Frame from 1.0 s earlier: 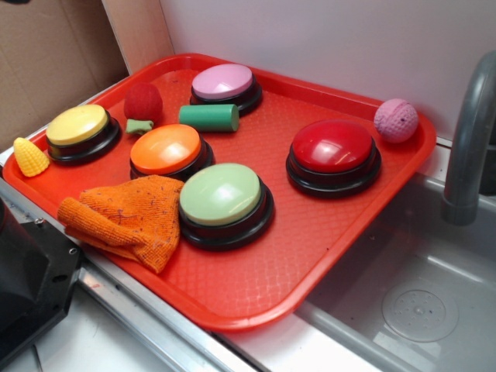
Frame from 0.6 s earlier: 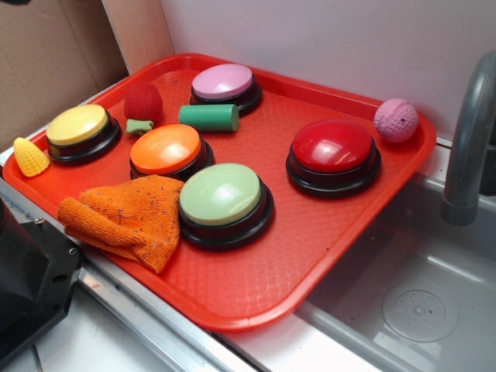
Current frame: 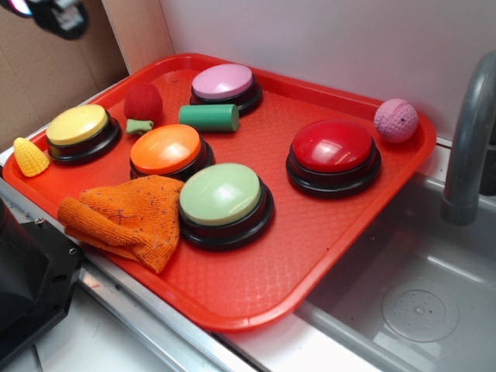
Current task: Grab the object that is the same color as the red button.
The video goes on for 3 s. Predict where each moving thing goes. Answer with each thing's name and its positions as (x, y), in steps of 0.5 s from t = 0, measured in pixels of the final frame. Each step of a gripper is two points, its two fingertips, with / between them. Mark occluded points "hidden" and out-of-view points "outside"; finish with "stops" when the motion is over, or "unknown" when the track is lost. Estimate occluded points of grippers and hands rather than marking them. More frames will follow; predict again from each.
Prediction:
red plush strawberry with green stem: (143, 107) (143, 107) (143, 107) (144, 107) (146, 105) (143, 102) (129, 95)
robot's right gripper: (40, 15)/(77, 30) (93, 47)/(132, 58) (104, 77)/(142, 89) (119, 102)/(154, 114) (134, 110)/(163, 122) (143, 109)/(164, 117) (117, 79)/(139, 85)

